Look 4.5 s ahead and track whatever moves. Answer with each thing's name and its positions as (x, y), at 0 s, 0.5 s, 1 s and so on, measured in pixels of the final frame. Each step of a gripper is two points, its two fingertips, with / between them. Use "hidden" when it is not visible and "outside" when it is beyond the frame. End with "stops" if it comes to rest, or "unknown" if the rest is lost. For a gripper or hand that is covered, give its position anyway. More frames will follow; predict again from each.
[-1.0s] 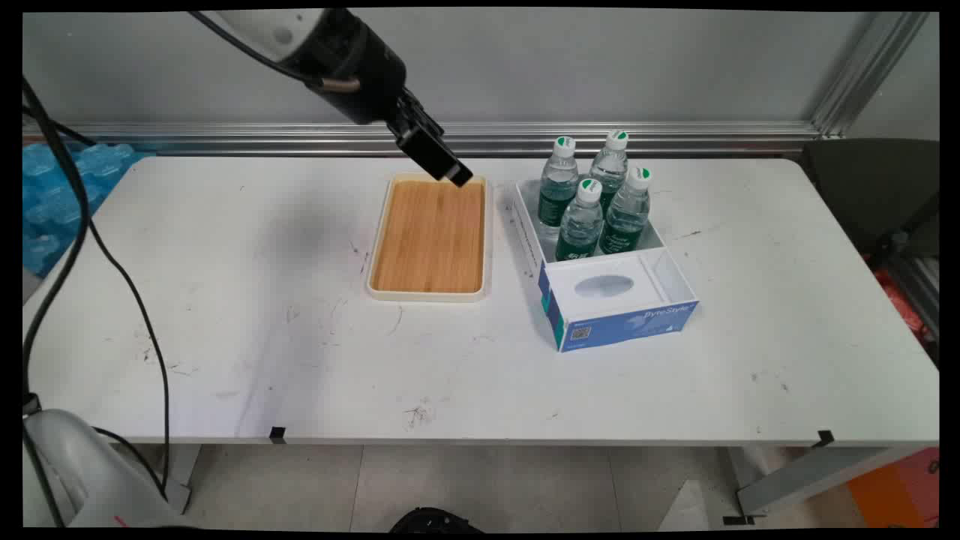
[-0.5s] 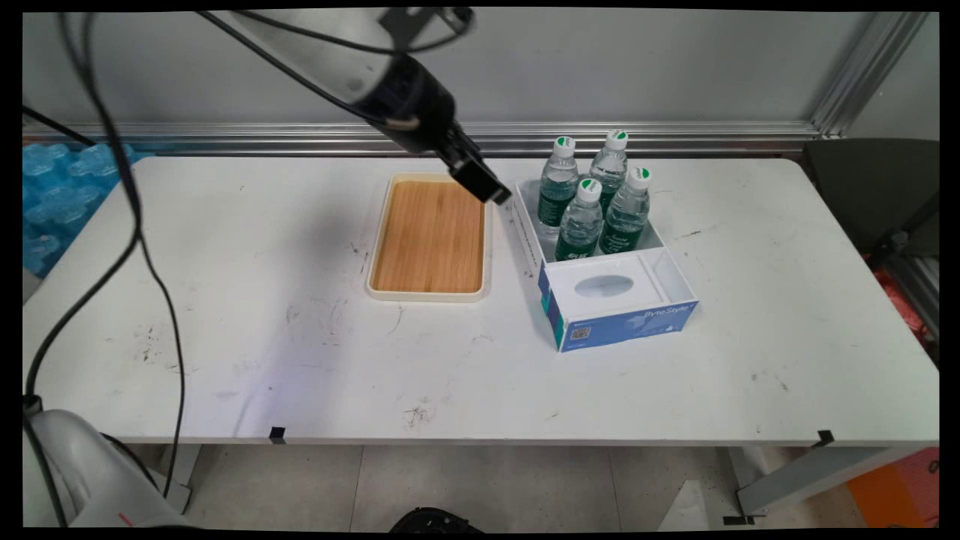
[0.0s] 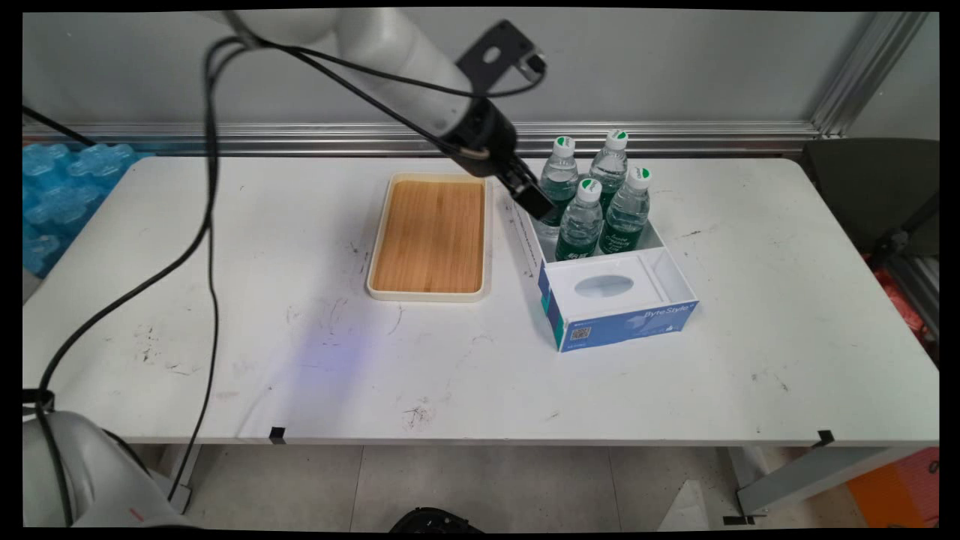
water bottle with green label: (578, 233) (578, 233) (578, 233) (578, 231) (579, 215) (573, 177) (533, 148) (469, 143) (440, 169) (438, 197)
black robot gripper: (546, 213)/(542, 183) (562, 222)/(558, 194) (578, 230)/(574, 205) (591, 236)/(586, 213) (592, 217)/(588, 194) (586, 180)/(582, 158) (547, 153)/(546, 132) (482, 147)/(483, 126) (450, 174)/(453, 153) (446, 202)/(449, 180)

